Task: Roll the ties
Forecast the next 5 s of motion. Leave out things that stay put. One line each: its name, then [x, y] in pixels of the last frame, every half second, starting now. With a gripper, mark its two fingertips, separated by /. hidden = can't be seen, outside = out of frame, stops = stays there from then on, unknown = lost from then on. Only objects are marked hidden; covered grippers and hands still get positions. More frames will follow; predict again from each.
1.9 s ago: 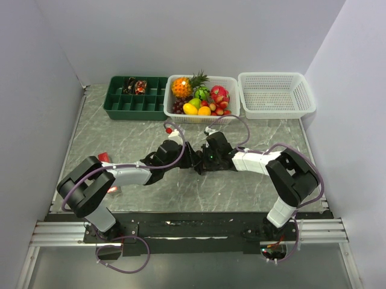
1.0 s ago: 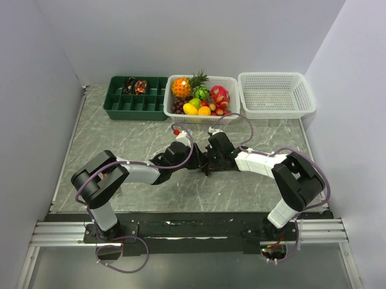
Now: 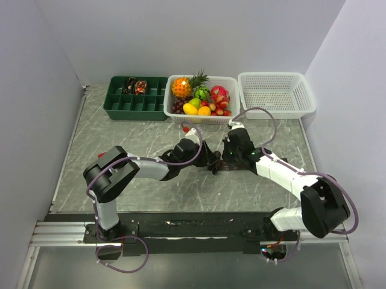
robot's left gripper: [213, 159]/[218, 159] [215, 159]/[222, 159] [217, 159]/[224, 158] [217, 158]/[224, 156] [219, 157]/[220, 157] [224, 178]/[224, 178] [222, 178]/[222, 178] [220, 173]/[220, 173] stops
robot's right gripper: [223, 156]/[223, 156] [225, 160]/[225, 160] [229, 158]/[229, 158] [225, 164]/[225, 164] [227, 166]/[227, 166] [222, 143]/[222, 143] [216, 151]/[216, 151] [213, 150]/[213, 150] [214, 150]/[214, 150] [217, 138]/[217, 138] [215, 161]/[215, 161]

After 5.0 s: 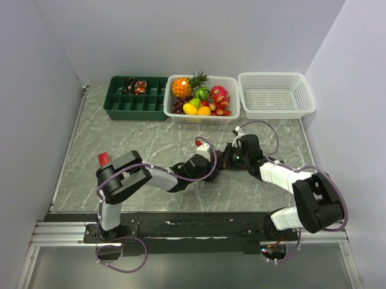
robot's left gripper: [219, 173]/[219, 173] [218, 173]/[218, 173] [218, 172]/[218, 172] [211, 158]/[219, 159] [202, 164]/[210, 162] [208, 164]/[214, 161] stops
robot's right gripper: [215, 162]/[215, 162] [212, 156]/[212, 156] [213, 160]/[213, 160] [213, 159]/[213, 159] [214, 160]/[214, 160] [215, 160]/[215, 160] [214, 153]/[214, 153] [224, 149]/[224, 149] [228, 164]/[228, 164] [229, 160]/[229, 160] [225, 160]/[225, 160]

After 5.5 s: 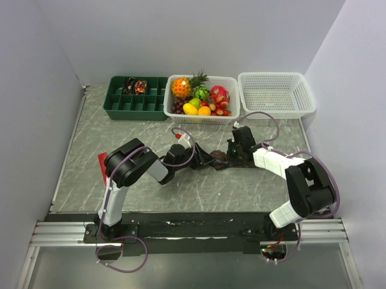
dark brown patterned tie: [239, 162] [236, 161] [233, 162] [231, 162] [229, 161] [230, 161] [231, 161] [234, 161] [236, 160] stops
robot's left gripper: [210, 161]/[215, 159] [209, 160]/[214, 159] [204, 156]/[210, 155] [202, 156]/[207, 155] [200, 155]/[206, 154] [202, 157]/[208, 156] [206, 159]/[212, 158] [212, 158]/[218, 157] [217, 159]/[223, 158] [221, 160]/[226, 158] [212, 156]/[223, 154]
robot's right gripper: [226, 160]/[226, 160] [222, 160]/[222, 160] [211, 164]/[211, 164] [204, 162]/[204, 162] [202, 161]/[202, 161] [209, 161]/[209, 161] [213, 156]/[213, 156] [224, 152]/[224, 152] [229, 154]/[229, 154] [226, 156]/[226, 156] [228, 159]/[228, 159]

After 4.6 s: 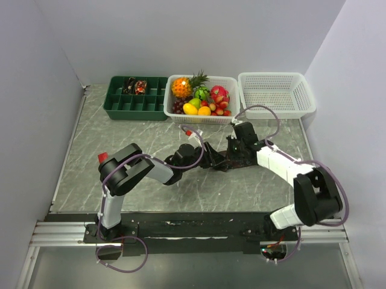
dark brown patterned tie: [236, 160] [237, 160] [237, 160] [237, 160] [233, 161] [225, 161] [224, 161] [223, 160] [222, 158] [221, 157] [218, 158]
robot's left gripper: [221, 160]/[226, 158] [211, 156]/[222, 154] [210, 166]/[221, 162] [218, 164]/[223, 161] [215, 163]/[216, 163] [206, 159]/[207, 159] [205, 159]/[206, 159] [205, 158]/[205, 158] [204, 158]/[207, 158] [202, 158]/[211, 158] [199, 157]/[207, 156]
robot's right gripper: [226, 157]/[226, 157] [228, 159]/[228, 159] [228, 159]/[228, 159] [228, 159]/[228, 159] [224, 161]/[224, 161] [220, 162]/[220, 162] [218, 164]/[218, 164] [217, 162]/[217, 162] [216, 163]/[216, 163] [210, 160]/[210, 160] [203, 163]/[203, 163]

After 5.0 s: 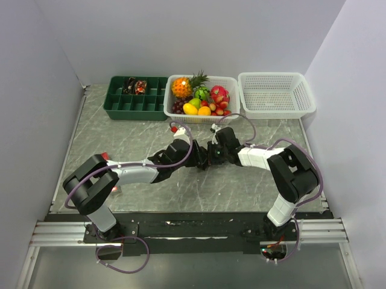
dark brown patterned tie: [218, 158] [219, 158] [221, 160] [224, 160] [227, 161] [228, 161] [229, 161] [229, 161] [229, 161] [229, 162] [221, 166]
robot's left gripper: [199, 157]/[207, 156] [201, 155]/[209, 154] [205, 156]/[212, 155] [213, 154]/[221, 153] [215, 159]/[223, 157] [212, 160]/[223, 159] [207, 164]/[220, 161] [216, 163]/[223, 161] [219, 163]/[222, 161] [219, 163]/[222, 162] [213, 164]/[216, 164]
robot's right gripper: [203, 163]/[203, 163] [208, 160]/[208, 160] [215, 160]/[215, 160] [225, 153]/[225, 153] [227, 153]/[227, 153] [227, 158]/[227, 158] [228, 159]/[228, 159] [228, 159]/[228, 159] [234, 158]/[234, 158] [239, 161]/[239, 161] [231, 150]/[238, 151]

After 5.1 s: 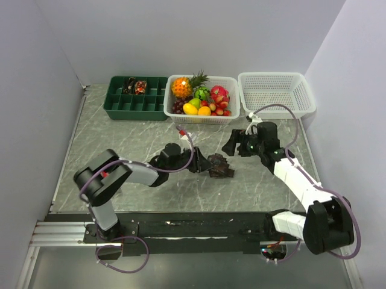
dark brown patterned tie: [220, 166] [208, 170] [205, 173] [200, 174] [198, 164] [196, 154] [187, 136] [167, 103] [154, 88] [148, 87] [148, 92]
green compartment tray: [136, 98] [136, 98] [136, 98] [136, 98] [136, 98] [136, 98] [136, 98] [136, 98] [136, 99] [134, 105] [133, 110]
robot's left gripper: [211, 165]/[214, 166] [200, 166]/[203, 169] [199, 170]/[202, 173] [193, 170]/[196, 174] [191, 169]/[193, 173] [186, 159]/[190, 162] [157, 123]/[175, 120] [132, 107]/[142, 100] [138, 96]/[138, 96] [136, 112]/[136, 112] [136, 118]/[136, 118]
robot's right gripper: [223, 148]/[237, 148] [212, 155]/[218, 146] [196, 175]/[198, 161] [197, 178]/[195, 165] [197, 176]/[195, 172] [193, 165]/[193, 163] [184, 139]/[187, 138] [164, 101]/[168, 100] [150, 90]/[155, 89] [145, 89]/[149, 89] [147, 99]/[152, 99]

